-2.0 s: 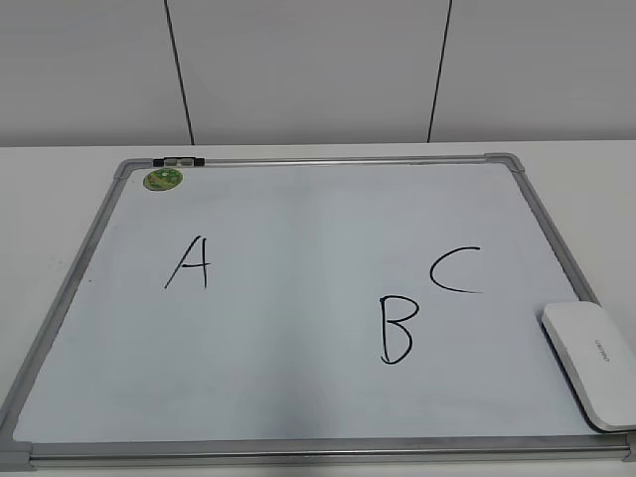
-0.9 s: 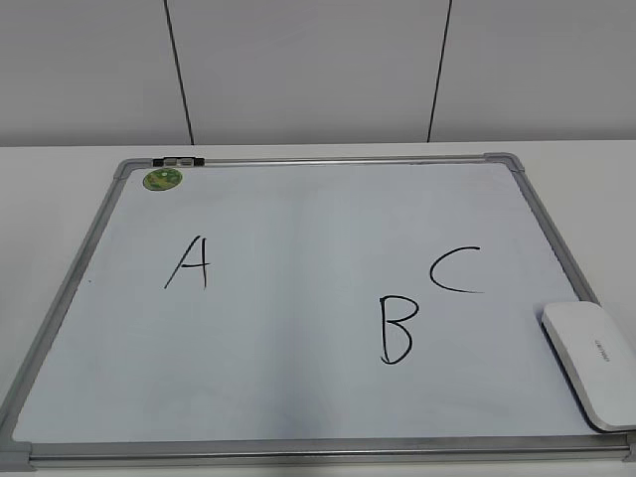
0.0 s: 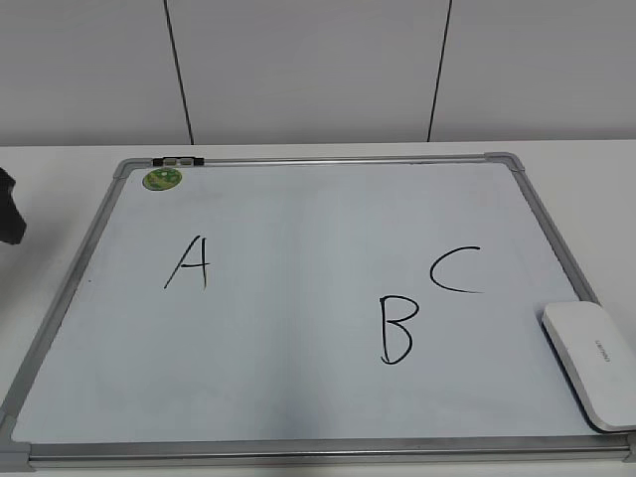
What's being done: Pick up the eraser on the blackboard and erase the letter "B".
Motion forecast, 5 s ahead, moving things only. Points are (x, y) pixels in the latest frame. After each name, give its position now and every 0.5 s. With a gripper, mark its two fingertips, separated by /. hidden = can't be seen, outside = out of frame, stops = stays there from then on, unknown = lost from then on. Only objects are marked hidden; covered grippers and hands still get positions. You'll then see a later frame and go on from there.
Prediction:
robot's left gripper: outside/(48, 226) (61, 244)/(95, 242) (78, 253)/(105, 251) (86, 263)/(110, 261) (103, 265)/(105, 265) stops
robot's right gripper: outside outside outside outside outside outside outside outside outside outside (583, 348)/outside

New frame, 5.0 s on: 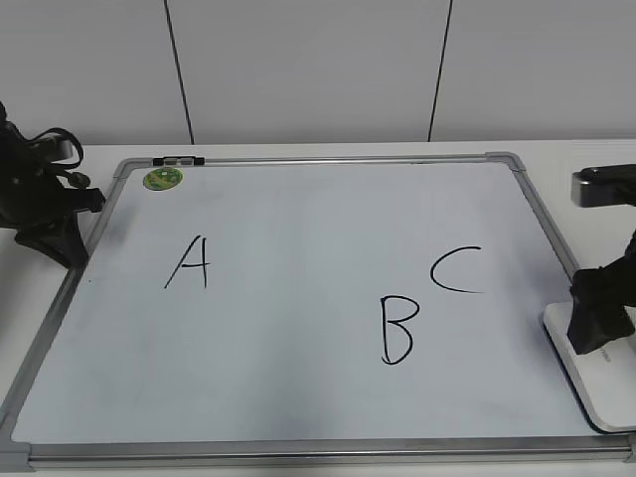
white eraser: (596, 366) (596, 366) (596, 366) (602, 353) (562, 287) (488, 295) (446, 301) (420, 318) (376, 334) (366, 329) (375, 297)
robot's right gripper: (580, 349)/outside (567, 364)/(633, 353) (566, 374)/(623, 365) (572, 362)/(624, 354) (533, 290)/(583, 275) (458, 306)/(500, 284) (413, 313)/(450, 294) (405, 328)/(440, 305) (338, 364)/(369, 327) (346, 348)/(377, 314) (358, 302)/(390, 274)

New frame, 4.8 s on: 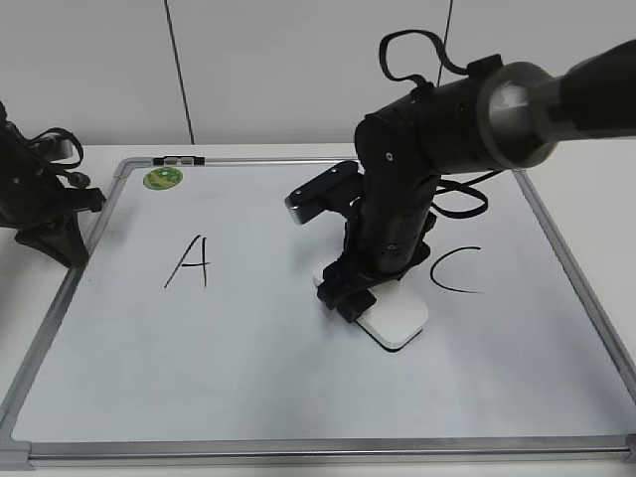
white eraser: (370, 304) (385, 281) (351, 284) (359, 286) (373, 285) (394, 277) (395, 257) (397, 237) (467, 188) (542, 208) (550, 238)
robot's right gripper: (351, 316)/(383, 287) (366, 286)/(398, 260) (326, 301)/(354, 272) (339, 300)/(368, 275) (357, 303)/(384, 276) (377, 295)/(406, 271) (334, 318)/(360, 287) (322, 291)/(350, 260) (443, 192)/(481, 175) (525, 211)/(572, 205) (516, 241)/(561, 237)

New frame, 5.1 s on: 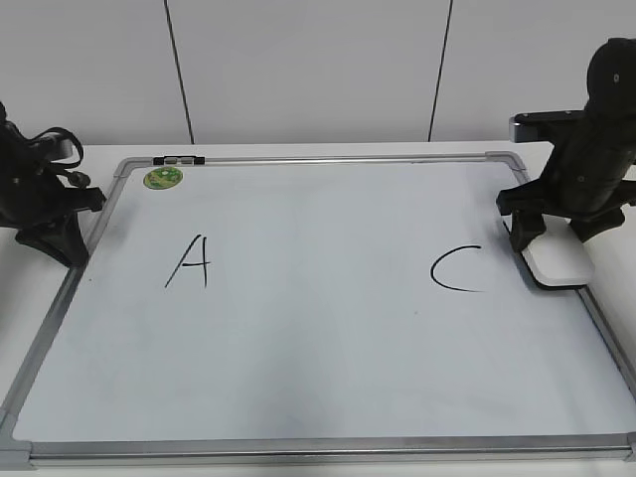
robot's left gripper: (106, 263)/(108, 263) (106, 264)/(108, 263) (106, 263)/(108, 263) (94, 184)/(120, 180) (30, 45)/(70, 41) outside outside stops
robot's right gripper: (518, 247)/(562, 242) (517, 246)/(560, 242) (513, 227)/(564, 223) (535, 184)/(589, 177) (594, 134)/outside outside outside outside stops

